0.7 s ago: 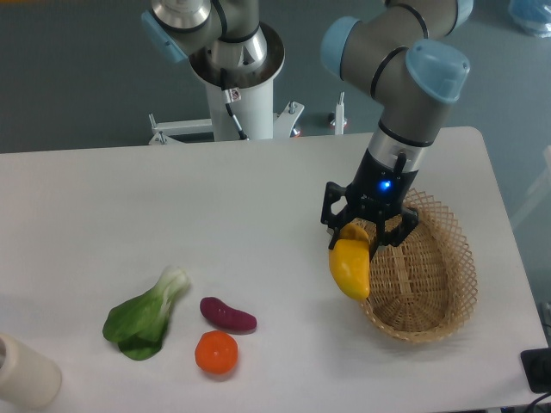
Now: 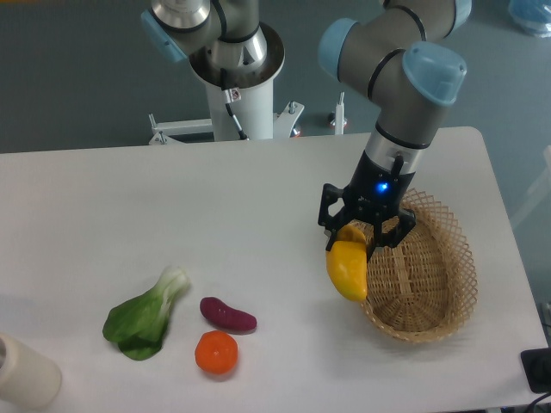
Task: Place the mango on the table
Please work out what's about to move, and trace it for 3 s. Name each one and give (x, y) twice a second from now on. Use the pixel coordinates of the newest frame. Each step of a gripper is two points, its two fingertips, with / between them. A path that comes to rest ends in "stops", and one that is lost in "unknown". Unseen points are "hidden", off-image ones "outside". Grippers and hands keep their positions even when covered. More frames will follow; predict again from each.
yellow mango: (348, 262) (339, 266) (294, 276) (263, 261) (237, 244) (235, 247) (233, 249)
gripper: (358, 259)/(331, 251) (351, 262)/(324, 253) (309, 271)/(284, 263) (262, 259)/(242, 247) (251, 243)/(236, 228) (246, 243)/(231, 226) (254, 250)/(225, 219)

